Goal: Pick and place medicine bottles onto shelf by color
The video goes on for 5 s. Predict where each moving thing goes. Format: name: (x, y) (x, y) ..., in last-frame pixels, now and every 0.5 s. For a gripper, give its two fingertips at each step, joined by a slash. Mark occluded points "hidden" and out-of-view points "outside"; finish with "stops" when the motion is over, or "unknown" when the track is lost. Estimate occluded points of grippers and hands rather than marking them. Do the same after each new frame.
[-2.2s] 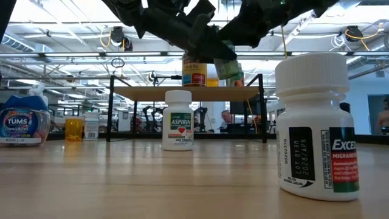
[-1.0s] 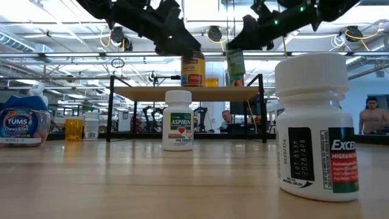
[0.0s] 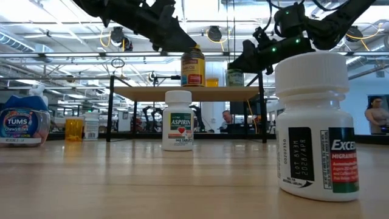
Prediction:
white aspirin bottle: (178, 120) (178, 120) (178, 120) (178, 120) (178, 120) (183, 113) (188, 106) (228, 64) (238, 71) stops
robot's left gripper: (191, 50)/(196, 45) (183, 36)/(186, 31) (179, 26)/(183, 21) (182, 17)/(186, 8) (176, 41)/(178, 38) (175, 44)/(177, 41) (174, 44)/(177, 42) (176, 42)/(178, 39) (175, 43)/(178, 40) (174, 45)/(176, 43) (170, 42)/(172, 39)
robot's right gripper: (229, 66)/(237, 70) (231, 34)/(237, 42) (221, 10)/(217, 27) (197, 41)/(196, 57) (197, 80)/(199, 91) (175, 92)/(178, 100) (186, 80)/(187, 85) (230, 41)/(235, 44) (234, 57)/(239, 59) (233, 55)/(241, 58) (232, 36)/(240, 40)

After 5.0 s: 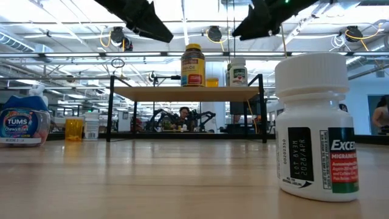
robot's left gripper: (170, 42)/(172, 39) (169, 36)/(171, 30) (186, 6)/outside outside (194, 12)/outside (195, 37)/outside (205, 40)/(224, 3) (233, 45)/(260, 6) (231, 56)/(259, 26) (214, 60)/(240, 40) (196, 38)/(218, 13)
robot's right gripper: (232, 36)/(240, 40) (222, 0)/(224, 16) outside/(231, 16) outside/(268, 15) outside outside outside (376, 3)/(296, 30) outside/(328, 20) outside/(286, 45) (388, 46)/(277, 85)

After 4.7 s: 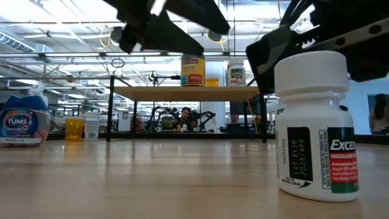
fish oil bottle with yellow cap: (193, 65) (193, 65) (193, 65) (193, 65) (193, 65) (193, 65) (190, 65) (184, 66) stops
white Excedrin bottle: (316, 127) (312, 122) (231, 36) (219, 32) (210, 54) (209, 61) (209, 64) (206, 72) (208, 77) stops
robot's left gripper: (200, 47)/(223, 26) (195, 38)/(217, 17) (166, 32)/(180, 29) (160, 44)/(172, 47) (152, 44)/(163, 49) (146, 50)/(156, 56) (140, 58)/(151, 63) stops
robot's right gripper: outside/(274, 77) (334, 62)/(281, 83) (230, 17)/(226, 21) (217, 14)/(220, 14) (204, 50)/(209, 50) (208, 57)/(213, 55) (207, 57)/(210, 56) (198, 64)/(202, 63) (201, 69)/(205, 68) (203, 73)/(207, 72) (203, 73)/(207, 73)

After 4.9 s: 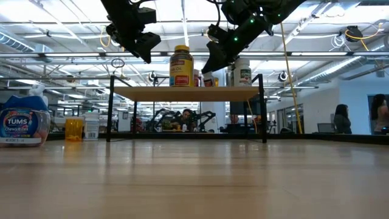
robot's left gripper: (140, 57)/(150, 63) (140, 57)/(150, 63) (140, 57)/(151, 63) (141, 57)/(151, 62) (141, 57)/(152, 63) (150, 65)/(160, 69) (164, 79)/(173, 80) (175, 77)/(183, 78) (151, 57)/(158, 57) (92, 68)/(99, 70) (67, 71)/(76, 71)
robot's right gripper: (203, 73)/(207, 73) (202, 73)/(209, 73) (197, 55)/(200, 54) (200, 75)/(200, 74) (203, 82)/(203, 82) (208, 83)/(208, 83) (204, 64)/(207, 62) (214, 55)/(217, 55) (190, 59)/(190, 63) (85, 74)/(92, 80) (39, 87)/(59, 98)

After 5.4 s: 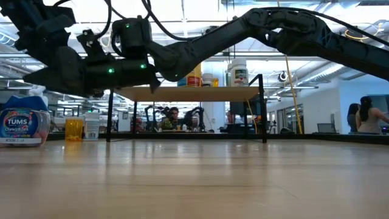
Tums bottle with blue lid: (22, 122) (22, 122) (22, 121) (21, 121) (34, 115) (54, 105) (91, 90) (152, 68) (200, 48) (200, 34) (197, 42)
robot's left gripper: (65, 73)/(75, 70) (69, 71)/(78, 68) (70, 70)/(80, 67) (70, 70)/(80, 67) (70, 71)/(80, 67) (71, 70)/(80, 67) (96, 56)/(101, 50) (141, 37)/(141, 32) (178, 55)/(178, 51) (194, 46)/(193, 38) (191, 50)/(190, 47)
robot's right gripper: (27, 77)/(49, 87) (25, 108)/(48, 112) (25, 118)/(47, 120) (30, 127)/(45, 127) (37, 126)/(46, 126) (41, 124)/(48, 125) (107, 74)/(113, 75) (156, 50)/(159, 52) (212, 42)/(213, 47) (211, 25)/(211, 31) (212, 31)/(213, 39)

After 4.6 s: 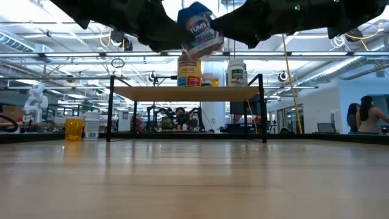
Tums bottle with blue lid: (200, 31) (196, 44) (192, 101) (195, 100) (198, 96) (209, 74) (214, 61) (213, 72) stops
robot's left gripper: (193, 46)/(193, 39) (188, 57)/(187, 54) (182, 108)/(182, 108) (187, 104)/(187, 105) (185, 107)/(185, 108) (177, 91)/(179, 91) (164, 78)/(167, 78) (164, 79)/(167, 79) (164, 79)/(167, 79) (158, 80)/(162, 81) (146, 60)/(151, 58)
robot's right gripper: (211, 24)/(211, 29) (213, 40)/(214, 49) (245, 71)/(244, 82) (212, 64)/(212, 71) (193, 81)/(193, 84) (210, 51)/(211, 53) (211, 52)/(213, 53) (210, 62)/(213, 64) (209, 62)/(212, 64) (211, 42)/(212, 43) (200, 20)/(199, 25)

